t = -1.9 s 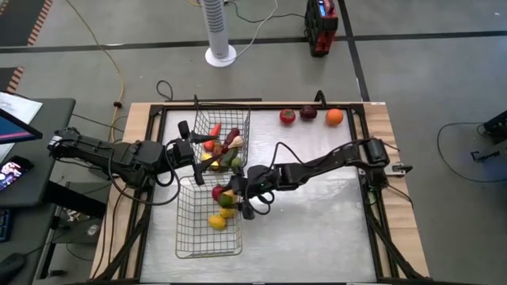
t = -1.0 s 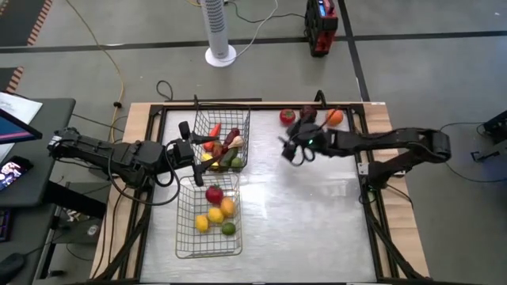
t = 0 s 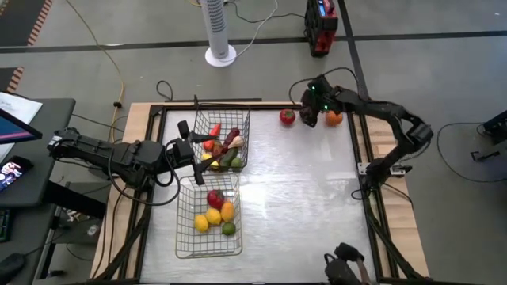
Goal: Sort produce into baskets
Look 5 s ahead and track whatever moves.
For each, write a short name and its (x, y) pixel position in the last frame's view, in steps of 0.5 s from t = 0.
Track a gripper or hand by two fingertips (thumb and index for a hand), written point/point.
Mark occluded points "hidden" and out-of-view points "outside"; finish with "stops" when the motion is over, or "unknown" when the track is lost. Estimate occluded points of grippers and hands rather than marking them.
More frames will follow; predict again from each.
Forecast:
dark red apple: (308, 113) (308, 114) (305, 115) (288, 138) (264, 173) (237, 194) (209, 204) (200, 210) stops
orange: (334, 117) (334, 117) (334, 117) (334, 117) (334, 117) (334, 117) (334, 117) (334, 117) (334, 117) (334, 117) (324, 125)
robot's left gripper: (219, 137)/(224, 153) (215, 133)/(222, 148) (213, 131)/(220, 146) (213, 138)/(218, 152) (220, 151)/(222, 166) (220, 154)/(221, 170) (217, 155)/(218, 171) stops
robot's right gripper: (304, 115)/(313, 100) (306, 122)/(312, 107) (300, 123)/(304, 109) (297, 139)/(301, 126) (267, 186)/(263, 169) (243, 208)/(235, 189) (232, 209)/(224, 188) (257, 149)/(260, 129) (305, 109)/(317, 96) (326, 114)/(338, 102) (319, 129)/(331, 119)

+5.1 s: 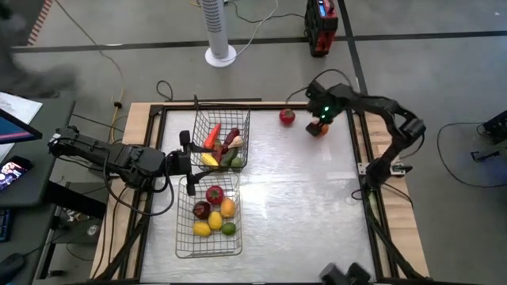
orange: (320, 127) (294, 150) (270, 172) (251, 187) (252, 192) (262, 188) (271, 187) (274, 185) (275, 182) (276, 179) (258, 195)
robot's right gripper: (315, 133)/(326, 122) (292, 156)/(299, 141) (271, 169)/(275, 150) (263, 185)/(263, 166) (252, 197)/(251, 177) (251, 199)/(251, 180) (251, 193)/(251, 173) (268, 191)/(269, 173) (268, 192)/(270, 175) (271, 187)/(273, 171) (251, 196)/(249, 176)

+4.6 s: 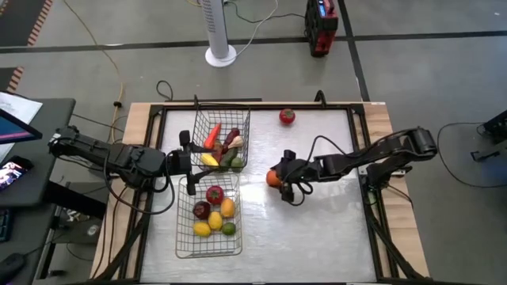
orange: (276, 178) (253, 199) (230, 220) (212, 237) stops
round red fruit: (287, 116) (287, 116) (287, 116) (287, 116) (287, 116) (291, 119) (299, 128) (302, 139) (300, 145) (299, 149) hidden
robot's right gripper: (270, 186)/(271, 169) (247, 198)/(245, 178) (225, 210)/(220, 186) (238, 168)/(239, 146) (263, 116)/(272, 100) (277, 110)/(288, 98) (281, 135)/(291, 122) (282, 142)/(291, 126) (289, 146)/(299, 133) (291, 153)/(301, 140) (295, 151)/(305, 136)

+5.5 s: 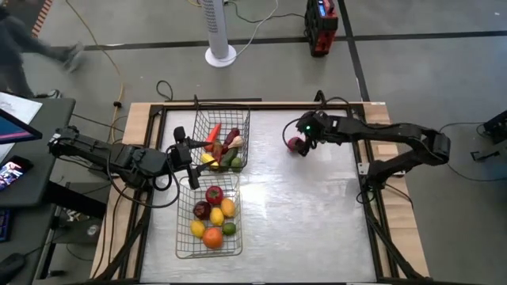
round red fruit: (295, 145) (301, 143) (309, 146) (311, 149) (302, 153) (275, 171) (252, 198) (223, 210) (208, 218) (204, 221) (204, 221)
robot's left gripper: (212, 144)/(217, 159) (213, 144)/(217, 159) (212, 144)/(217, 159) (212, 144)/(217, 159) (212, 144)/(217, 159) (212, 144)/(217, 159) (214, 142)/(219, 157) (213, 143)/(218, 158) (213, 143)/(218, 158) (212, 136)/(219, 150) (190, 136)/(195, 146)
robot's right gripper: (296, 140)/(307, 126) (291, 146)/(301, 133) (299, 151)/(309, 138) (303, 155)/(313, 142) (296, 158)/(304, 145) (269, 182)/(268, 164) (248, 215)/(242, 194) (224, 220)/(219, 198) (233, 209)/(229, 185) (272, 183)/(275, 162) (303, 168)/(307, 150)

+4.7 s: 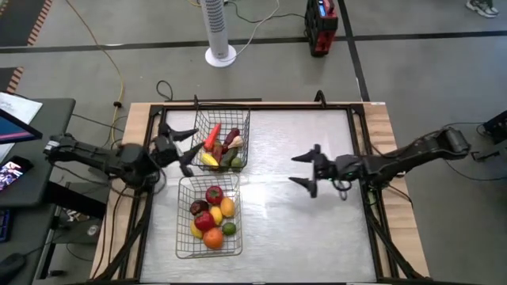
robot's left gripper: (201, 131)/(207, 142) (183, 133)/(188, 143) (178, 134)/(183, 143) (187, 147)/(190, 157) (189, 150)/(192, 160) (193, 168)/(193, 180) stops
robot's right gripper: (288, 177)/(291, 158) (309, 166)/(313, 149) (319, 163)/(323, 146) stops

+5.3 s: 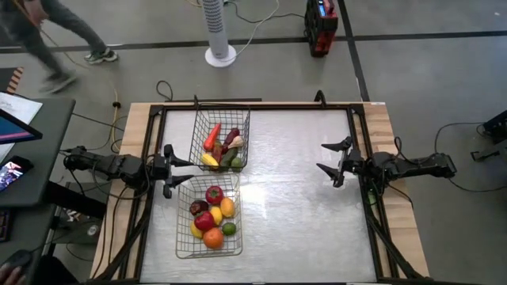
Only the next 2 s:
human hand: (0, 274)/(8, 265) (0, 263)/(10, 253) (0, 263)/(7, 253) (0, 265)/(9, 254) (0, 267)/(15, 256)

